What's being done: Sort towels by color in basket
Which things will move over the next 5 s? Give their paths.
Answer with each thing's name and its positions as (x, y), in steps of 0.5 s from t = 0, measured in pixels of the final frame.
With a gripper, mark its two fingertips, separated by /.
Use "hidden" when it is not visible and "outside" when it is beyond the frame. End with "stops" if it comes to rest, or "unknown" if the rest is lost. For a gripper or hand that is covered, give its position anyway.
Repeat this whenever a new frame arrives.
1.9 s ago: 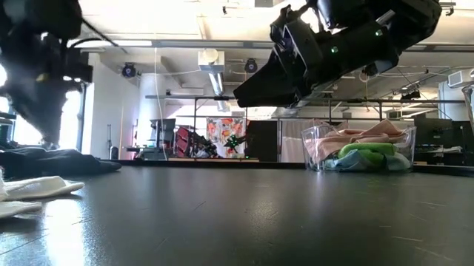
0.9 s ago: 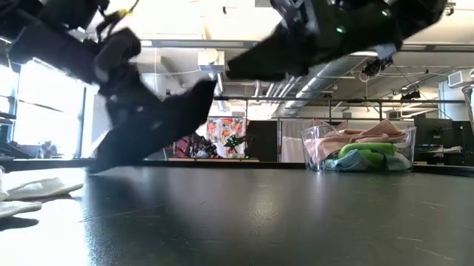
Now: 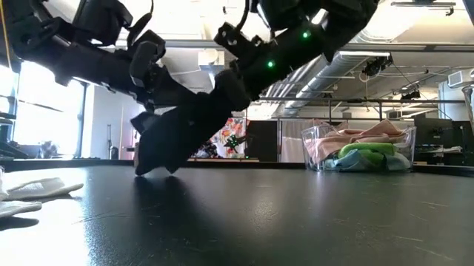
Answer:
black towel: (176, 137) (185, 141) hidden hidden hidden hidden hidden hidden hidden hidden hidden
left gripper: (201, 103)/(203, 99) (213, 100)/(214, 96) (205, 72)/(206, 62) (200, 59)/(199, 47) (197, 57)/(194, 45) (197, 59)/(195, 47) (197, 61)/(196, 49) (197, 62)/(195, 51) (197, 63)/(195, 51) (195, 60)/(194, 48) (191, 39)/(189, 27)

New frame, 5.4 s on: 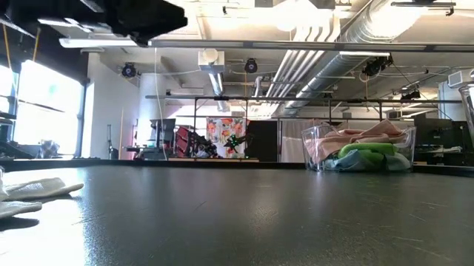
white towel: (28, 194) (28, 194) (28, 194) (29, 194) (38, 190) (121, 160) (219, 125) (263, 109) (284, 103) (304, 102) (320, 118)
left gripper: (187, 22)/(184, 10) (120, 34)/(114, 21) (80, 41)/(71, 27) outside outside (153, 127)/(158, 125) (205, 112)/(209, 108) (240, 91)/(244, 86) (241, 73)/(245, 69) (240, 62)/(244, 58) (233, 78)/(236, 74)
right gripper: outside outside (267, 97)/(262, 93) (269, 118)/(261, 113) (276, 134)/(263, 127) (291, 120)/(278, 116) (293, 94)/(286, 90) (298, 83)/(295, 77) (314, 82)/(310, 76) (329, 86)/(324, 79) (341, 107)/(335, 102)

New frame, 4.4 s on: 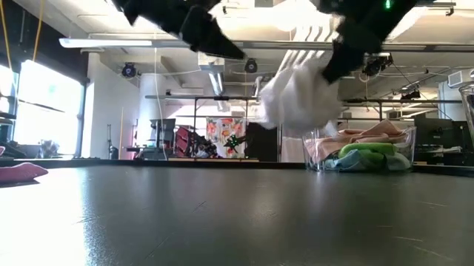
white towel: (301, 99) (317, 115) (333, 131) (344, 141) (349, 140) (350, 139) stops
left gripper: (241, 59)/(245, 55) (235, 75)/(238, 71) (228, 90)/(230, 86) (223, 98)/(226, 94) (222, 95)/(226, 91) (212, 90)/(215, 86) (199, 84)/(202, 80) (186, 79)/(189, 75) (106, 90)/(110, 87) outside outside
right gripper: (327, 82)/(322, 75) (338, 103)/(333, 98) (350, 124)/(343, 121) (355, 136)/(348, 134) (351, 135)/(344, 133) (349, 130)/(342, 128) (347, 124)/(341, 122) (345, 118)/(339, 116) (301, 72)/(295, 67) (284, 61)/(281, 51) (284, 60)/(281, 50)

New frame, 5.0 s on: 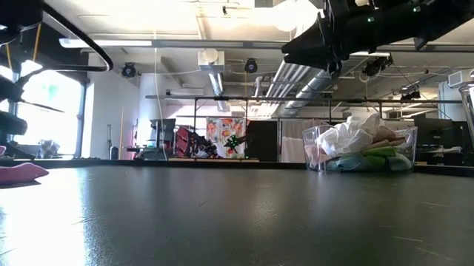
white towel: (350, 136) (350, 136) (350, 136) (350, 136) (350, 136) (350, 136) (350, 136) (349, 138) (348, 141) (346, 144) (346, 145)
magenta towel: (19, 173) (127, 161) (215, 152) (221, 157) (239, 157) (277, 152) (315, 104) (345, 103) (349, 114) (347, 125) (347, 127)
left gripper: outside outside (184, 104)/(189, 97) (168, 97)/(173, 93) (154, 105)/(158, 103) (153, 118)/(157, 115) (177, 107)/(181, 104) (190, 111)/(194, 108) (192, 115)/(195, 112) stops
right gripper: (284, 60)/(281, 50) (261, 91)/(257, 82) (239, 116)/(235, 109) (226, 114)/(219, 108) (222, 124)/(213, 118) (262, 127)/(256, 123) (331, 66)/(326, 63) (365, 61)/(360, 59) (365, 85)/(358, 84) (360, 113)/(350, 112) (357, 107)/(351, 106)

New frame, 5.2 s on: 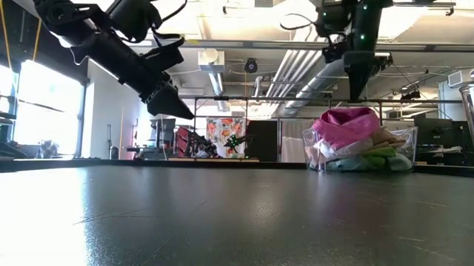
magenta towel: (347, 126) (346, 127) (346, 127) (342, 119) (346, 123) (350, 119) (351, 123) (352, 126) (355, 129) (360, 133) (361, 130)
left gripper: (191, 119)/(195, 116) (191, 119)/(195, 116) (191, 119)/(195, 116) (191, 119)/(195, 116) (192, 118)/(196, 115) (195, 117)/(198, 114) (196, 117)/(199, 113) (197, 115)/(200, 111) (201, 110)/(204, 106) (205, 106)/(208, 102) (204, 107)/(207, 103)
right gripper: (355, 101)/(352, 100) (351, 132)/(347, 131) (347, 163)/(342, 162) (337, 120)/(333, 119) (346, 134)/(341, 132) (347, 125)/(342, 123) (347, 123)/(342, 121) (349, 124)/(344, 122) (357, 130)/(351, 129) (367, 141)/(361, 139) (360, 121)/(354, 119)

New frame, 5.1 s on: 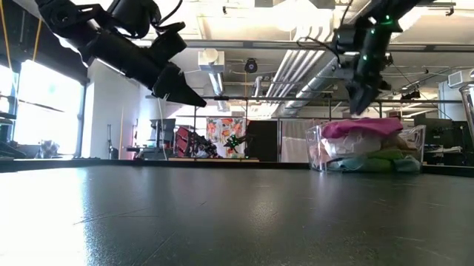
left gripper: (204, 107)/(207, 103) (202, 109)/(205, 106) (201, 109)/(204, 105) (201, 109)/(204, 105) (200, 109)/(203, 105) (196, 101)/(199, 97) (174, 66)/(178, 59) (165, 60)/(170, 52) (164, 53)/(169, 45) (160, 54)/(164, 45) (141, 66)/(143, 56)
right gripper: (358, 115)/(352, 114) (363, 129)/(357, 127) (358, 122)/(353, 120) (354, 115)/(349, 113) (351, 110)/(346, 108) (345, 100)/(342, 96) (338, 71)/(341, 60) (369, 68)/(379, 54) (393, 63)/(404, 50) (382, 63)/(390, 50) (376, 66)/(385, 53)

